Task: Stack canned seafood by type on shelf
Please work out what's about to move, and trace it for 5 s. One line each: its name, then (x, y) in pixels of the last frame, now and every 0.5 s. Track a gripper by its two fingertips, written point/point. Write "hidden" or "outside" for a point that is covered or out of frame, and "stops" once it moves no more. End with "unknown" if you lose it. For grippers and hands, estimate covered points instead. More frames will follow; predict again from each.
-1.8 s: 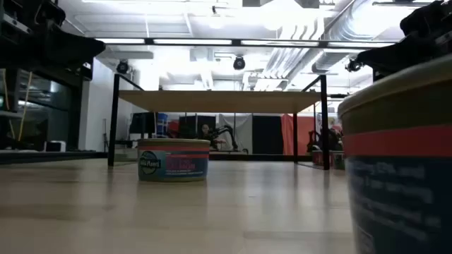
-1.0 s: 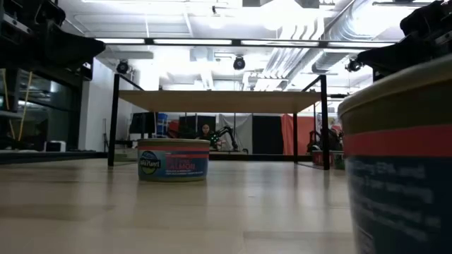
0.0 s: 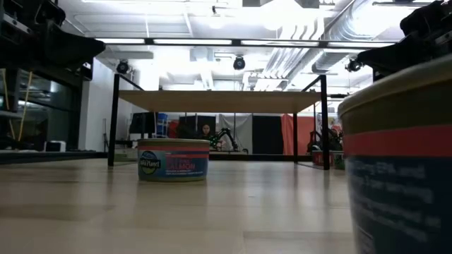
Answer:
robot's left gripper: (104, 46)/(104, 46) (104, 46)/(104, 46) (104, 46)/(104, 46) (104, 46)/(104, 46) outside outside (159, 25)/(159, 25) (157, 108)/(157, 108) (155, 124)/(155, 124) (162, 120)/(162, 120) (155, 139)/(155, 139)
robot's right gripper: (357, 59)/(357, 59) (357, 59)/(357, 59) outside outside outside outside (240, 62)/(240, 62) (195, 89)/(195, 89) (201, 133)/(201, 133) (204, 133)/(204, 133) (211, 111)/(211, 111)

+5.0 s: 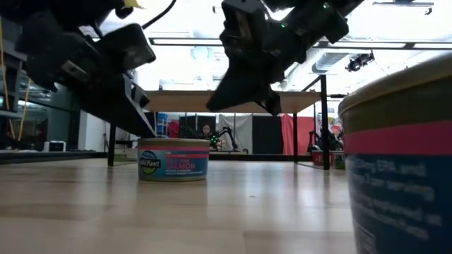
blue and pink salmon can: (173, 160) (185, 160) (180, 146) (177, 143) (177, 143) (177, 143) (177, 143) (178, 144) (181, 144) (191, 143) (228, 66)
robot's left gripper: (155, 139)/(155, 139) (168, 145)/(168, 145) (159, 152)/(159, 152) (141, 146)/(141, 146) (111, 57)/(111, 57) (107, 50)/(107, 50) (104, 49)/(104, 49) (106, 50)/(106, 50) (106, 50)/(106, 50) (104, 53)/(104, 53) (108, 53)/(108, 53)
robot's right gripper: (211, 111)/(211, 111) (231, 152)/(231, 152) (201, 133)/(201, 133) (173, 66)/(173, 66) (164, 53)/(173, 63) (132, 48)/(155, 77) (131, 7)/(153, 40) (173, 99)/(202, 106) (167, 116)/(199, 124) (173, 146)/(208, 151) (205, 60)/(223, 69)

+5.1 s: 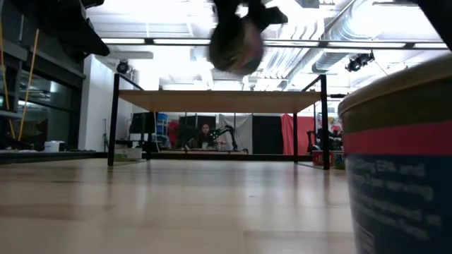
blue and pink salmon can: (237, 47) (264, 50) (267, 62) (266, 74) (274, 77) (282, 78) (274, 77) (254, 75) (246, 76) (254, 80) (263, 84)
wooden shelf with black frame: (220, 113) (220, 113) (213, 113) (208, 113) (208, 113) (208, 113) (209, 113) (209, 113) (211, 113) (217, 113) (222, 113)
robot's left gripper: (109, 53)/(109, 53) (111, 51)/(111, 51) (119, 51)/(119, 51) (123, 56)/(123, 56) (124, 57)/(124, 57) (123, 57)/(123, 57) (123, 57)/(123, 57) (124, 56)/(124, 56) (128, 49)/(128, 49) stops
robot's right gripper: (228, 47)/(243, 54) (280, 49)/(293, 54) (256, 65)/(263, 77) (258, 61)/(269, 76) (260, 70)/(274, 85) (270, 72)/(286, 85) (273, 74)/(287, 84) (248, 55)/(257, 68) (228, 67)/(237, 81) (240, 77)/(252, 90) (257, 77)/(273, 87)

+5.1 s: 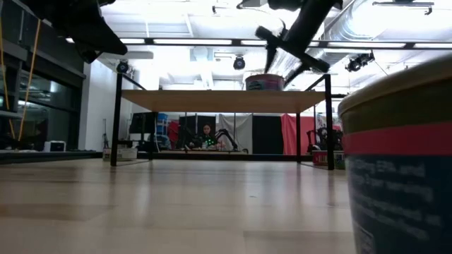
blue and pink salmon can: (410, 162) (410, 162) (410, 162) (410, 162) (410, 162) (410, 162) (408, 165) (337, 166) (228, 162) (221, 161) (221, 161)
robot's left gripper: (127, 52)/(127, 52) (132, 40)/(132, 40) outside outside outside outside (64, 11)/(64, 11) (99, 31)/(99, 31) (147, 29)/(147, 29) (207, 105)/(207, 105) (203, 97)/(203, 97)
robot's right gripper: (264, 81)/(280, 90) (259, 61)/(269, 69) (321, 17)/(321, 17) (416, 67)/(416, 67) (369, 32)/(369, 32) outside outside (299, 147)/(299, 147) (222, 88)/(222, 88) (294, 130)/(294, 130) (274, 139)/(274, 139)

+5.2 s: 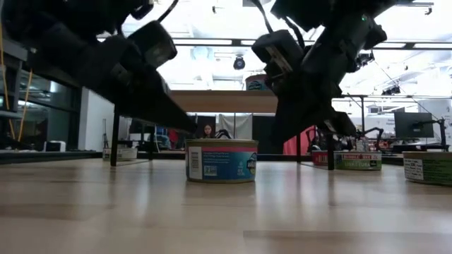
blue and pink salmon can: (221, 161) (223, 161) (220, 154) (215, 144) (223, 144) (230, 145) (236, 145) (241, 146) (243, 146) stops
robot's left gripper: (199, 128)/(199, 128) (199, 146)/(199, 146) (193, 154)/(193, 154) (175, 148)/(175, 148) (170, 79)/(170, 79) outside outside outside outside outside outside
robot's right gripper: (273, 145)/(273, 145) (268, 150)/(268, 150) (249, 133)/(249, 133) (204, 62)/(204, 62) outside (228, 89)/(206, 85) (248, 123)/(223, 120) (239, 125)/(216, 122) (236, 58)/(245, 69) (227, 102)/(258, 114) (226, 124)/(254, 134)

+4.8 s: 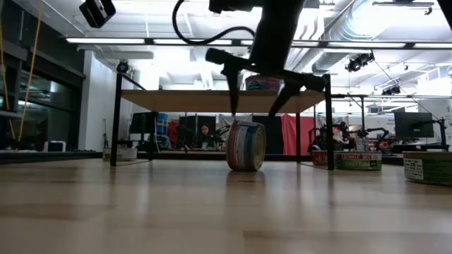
blue and pink salmon can: (246, 146) (243, 146) (299, 47) (283, 51) (266, 56) (255, 59) (261, 64) (265, 66) stops
robot's left gripper: outside outside outside outside outside outside outside outside outside outside (245, 50)/(245, 50)
robot's right gripper: (235, 116)/(264, 125) (228, 136)/(254, 143) (289, 34)/(308, 46) (254, 29)/(265, 42) (251, 42)/(259, 55) (250, 41)/(266, 65) (255, 51)/(271, 71) (263, 56)/(272, 66) (265, 57)/(271, 63) (297, 51)/(297, 51) (280, 66)/(280, 66)

